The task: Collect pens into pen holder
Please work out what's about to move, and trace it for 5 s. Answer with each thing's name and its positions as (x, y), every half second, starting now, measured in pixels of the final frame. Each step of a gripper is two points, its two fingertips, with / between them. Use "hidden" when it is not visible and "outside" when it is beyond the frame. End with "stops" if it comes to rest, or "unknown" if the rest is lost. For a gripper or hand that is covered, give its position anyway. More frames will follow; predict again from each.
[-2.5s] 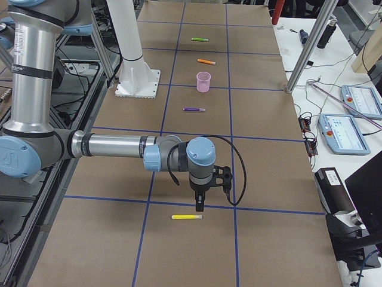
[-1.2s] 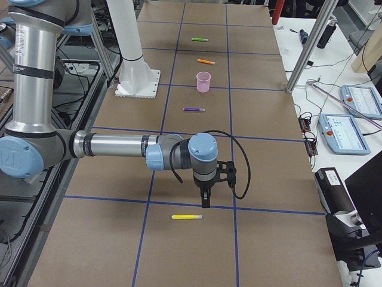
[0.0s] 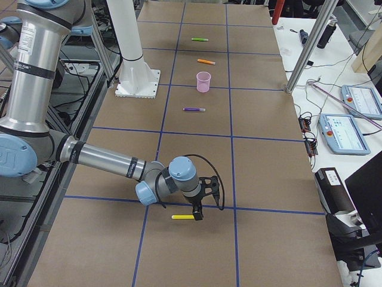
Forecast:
yellow pen: (187, 217) (187, 217) (187, 217) (187, 217) (187, 216) (188, 215) (197, 189) (210, 148) (224, 108) (217, 92) (209, 77)
robot's right gripper: (200, 196)/(201, 216) (198, 204)/(199, 222) (198, 210)/(198, 220) (196, 212)/(196, 222) (195, 213)/(195, 221) (195, 215)/(195, 219) (206, 199)/(207, 202) (229, 149)/(231, 151) (229, 103)/(231, 106) (221, 73)/(222, 75) (212, 65)/(214, 67)

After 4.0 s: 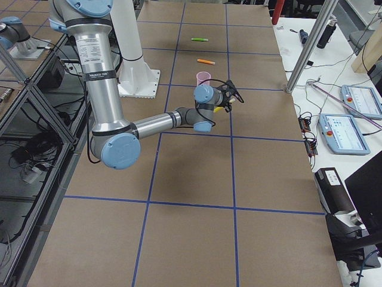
yellow pen: (224, 106) (217, 91) (209, 76) (205, 72) (205, 76) (204, 80) stops
robot's left gripper: outside outside outside outside outside outside outside/(215, 1) (217, 9)/(213, 13) (212, 22)/(210, 27) (208, 32)/(206, 38) (205, 37)/(203, 41)
robot's right gripper: (229, 102)/(231, 105) (220, 72)/(222, 74) (212, 65)/(213, 67) (212, 66)/(213, 68) (213, 67)/(215, 70) (209, 61)/(215, 71) (216, 57)/(221, 68) (226, 68)/(231, 80) (234, 92)/(239, 106) (239, 117)/(246, 132) (237, 125)/(243, 140)

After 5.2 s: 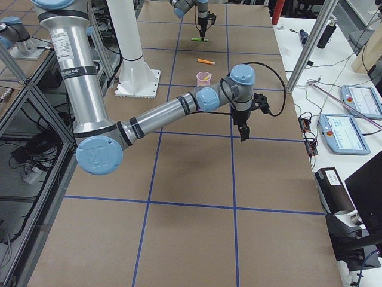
green pen: (200, 39) (200, 39) (200, 39) (201, 39) (201, 39) (206, 39) (212, 41) (212, 49) (210, 63) (208, 70) (204, 83)
robot's left gripper: (204, 39)/(203, 42) (203, 40)/(202, 42) (203, 40)/(202, 42) (203, 40)/(202, 43) (203, 41)/(203, 42) (207, 40)/(206, 41) (216, 43)/(215, 43) (216, 50)/(214, 50) (212, 64)/(210, 64) (210, 68)/(208, 69) (213, 68)/(203, 70)

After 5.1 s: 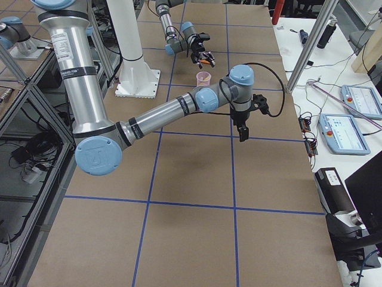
robot's left gripper: (213, 68)/(202, 69) (215, 62)/(203, 65) (214, 46)/(204, 50) (215, 27)/(208, 32) (213, 15)/(208, 20) stops
robot's right gripper: (236, 126)/(242, 141) (237, 121)/(242, 136) (234, 109)/(236, 124) (223, 99)/(224, 113) (213, 97)/(213, 110) (206, 100)/(205, 110) (202, 102)/(201, 111) (198, 105)/(197, 112) (197, 108)/(196, 112) stops

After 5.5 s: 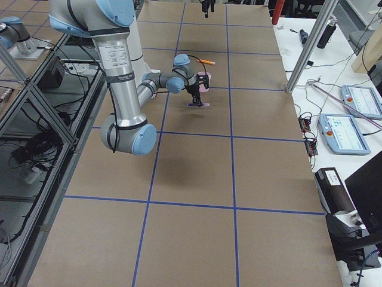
purple pen: (198, 105) (204, 90) (209, 76) (211, 69) (206, 78) (204, 83) (204, 83) (204, 83) (204, 83) hidden hidden
robot's left gripper: (212, 14)/(207, 19) (212, 14)/(207, 20) (213, 15)/(207, 20) (213, 15)/(208, 21) (213, 16)/(208, 21) (213, 16)/(208, 22) (213, 18)/(208, 24) (211, 30)/(207, 36) (212, 45)/(209, 52) (213, 54)/(211, 60) (210, 61)/(208, 64)
robot's right gripper: (200, 104)/(200, 106) (215, 83)/(215, 85) (216, 68)/(216, 70) (214, 66)/(213, 68) (210, 68)/(209, 70) (208, 66)/(208, 71) (212, 59)/(211, 70) (224, 69)/(223, 81) (233, 82)/(234, 94) (235, 96)/(239, 110) (235, 99)/(239, 112)

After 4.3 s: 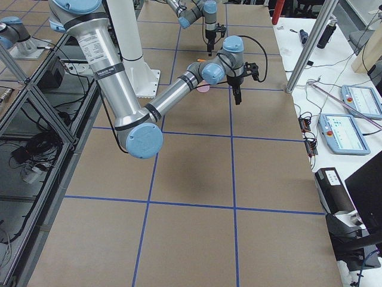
orange pen: (206, 62) (206, 62) (206, 62) (206, 62) (206, 62) (206, 63) (206, 63) (206, 63) (211, 59) (214, 56) (209, 60)
robot's left gripper: (213, 51)/(210, 57) (212, 58)/(210, 63) (209, 63)/(208, 65) (209, 63)/(208, 66) (209, 63)/(208, 65) (209, 64)/(208, 66) (209, 64)/(208, 66) (209, 64)/(209, 65) (216, 61)/(215, 62) (218, 55)/(216, 55) (211, 59)/(209, 59)
robot's right gripper: (235, 91)/(238, 104) (235, 99)/(239, 112) stops

